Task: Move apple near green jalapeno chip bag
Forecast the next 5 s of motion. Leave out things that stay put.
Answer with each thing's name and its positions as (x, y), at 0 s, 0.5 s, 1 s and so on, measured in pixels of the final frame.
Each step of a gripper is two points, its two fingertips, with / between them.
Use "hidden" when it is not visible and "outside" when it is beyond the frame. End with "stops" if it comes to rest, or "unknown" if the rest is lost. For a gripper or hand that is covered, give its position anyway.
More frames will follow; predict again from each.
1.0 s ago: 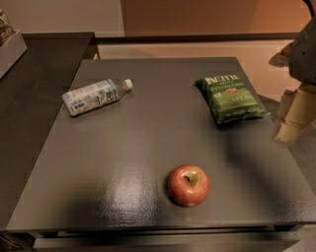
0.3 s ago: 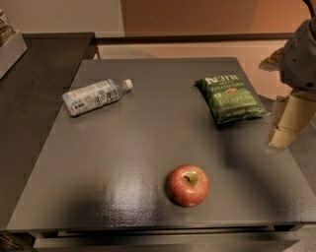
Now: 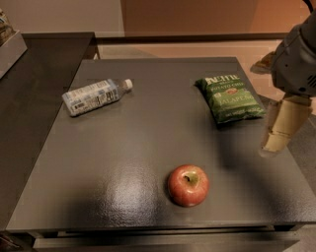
red apple: (189, 186) (189, 186) (189, 186) (189, 186) (189, 186) (191, 180) (199, 165) (216, 142) (228, 126) (232, 125) (234, 125)
robot gripper: (252, 70)/(266, 154) (218, 99)/(241, 188) (191, 133)/(220, 223) (178, 152)/(207, 238) (173, 161)/(196, 233) (178, 161)/(189, 209) (188, 146)/(195, 192) (209, 124)/(208, 165) (222, 111)/(218, 147) (227, 111)/(223, 144) (230, 111)/(225, 143)

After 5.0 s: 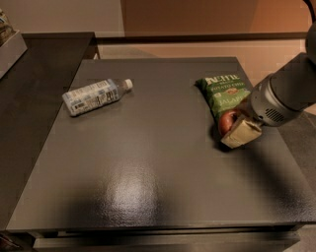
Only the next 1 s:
robot gripper: (230, 111)/(225, 143) (232, 109)/(224, 149) (239, 98)/(224, 162)

